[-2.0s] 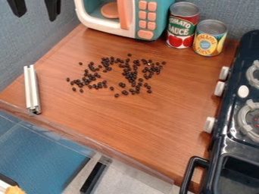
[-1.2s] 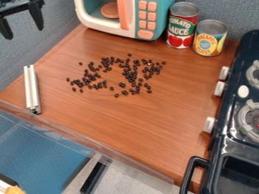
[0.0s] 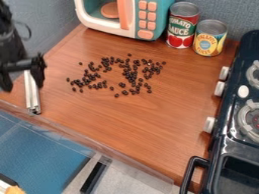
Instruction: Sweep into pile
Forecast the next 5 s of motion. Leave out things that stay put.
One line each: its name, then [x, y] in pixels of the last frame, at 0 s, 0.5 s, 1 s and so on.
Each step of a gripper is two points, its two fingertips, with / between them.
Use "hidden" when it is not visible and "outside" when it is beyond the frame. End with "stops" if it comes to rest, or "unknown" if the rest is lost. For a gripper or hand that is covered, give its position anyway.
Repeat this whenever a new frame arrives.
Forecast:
silver metal bar: [32, 90] [32, 90] [32, 90] [38, 86] [62, 64] [111, 58] [166, 62] [180, 63] [179, 62] [175, 62] [162, 64]
black robot gripper: [8, 91]/[40, 87] [14, 84]/[44, 78] [19, 96]/[43, 93] [30, 91]/[47, 89] [54, 71]/[72, 68] [103, 65]/[120, 61] [156, 68]/[173, 64] [170, 69]/[187, 65] [169, 67]/[186, 64] [166, 67]/[182, 63] [154, 69]/[169, 65]

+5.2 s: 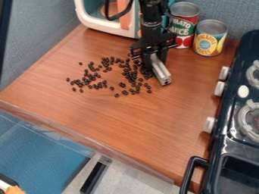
silver metal bar: [157, 65] [141, 67] [125, 68] [108, 69] [89, 70] [79, 70] [86, 56] [129, 71] [151, 79] [162, 87] [149, 87]
black beans: [116, 76] [111, 76] [106, 78] [96, 80] [83, 82] [76, 83] [73, 83] stops
black robot gripper: [149, 70]/[164, 66] [133, 72]/[148, 68] [119, 74]/[134, 68] [102, 74]/[117, 69] [83, 76]/[98, 70] [72, 76]/[87, 70] [81, 64]/[95, 56] [121, 79]/[138, 72] [142, 86]/[160, 80] [154, 94]/[171, 89] [141, 94]/[158, 89]

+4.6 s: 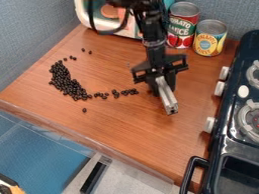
silver metal bar: [164, 89] [145, 87] [124, 87] [99, 90] [85, 93] [97, 82] [108, 66] [108, 54] [99, 48] [86, 51] [76, 57]
black beans: [73, 83] [73, 83] [71, 83] [69, 84] [65, 87] [64, 87] stops
black robot gripper: [156, 96]/[173, 91] [137, 94]/[154, 88] [116, 94]/[133, 88] [91, 96]/[108, 91] [78, 98]/[95, 94] [89, 88]/[107, 84] [101, 73]/[116, 67] [102, 61]/[115, 53] [93, 54]/[105, 45] [80, 58]/[92, 48] [71, 64]/[81, 54]

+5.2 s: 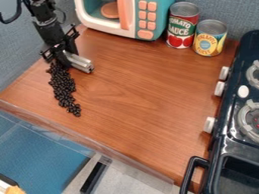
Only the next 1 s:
silver metal bar: [72, 59] [76, 57] [90, 59]
black robot gripper: [67, 66]/[77, 56] [71, 64]/[81, 53] [84, 66]/[96, 55]

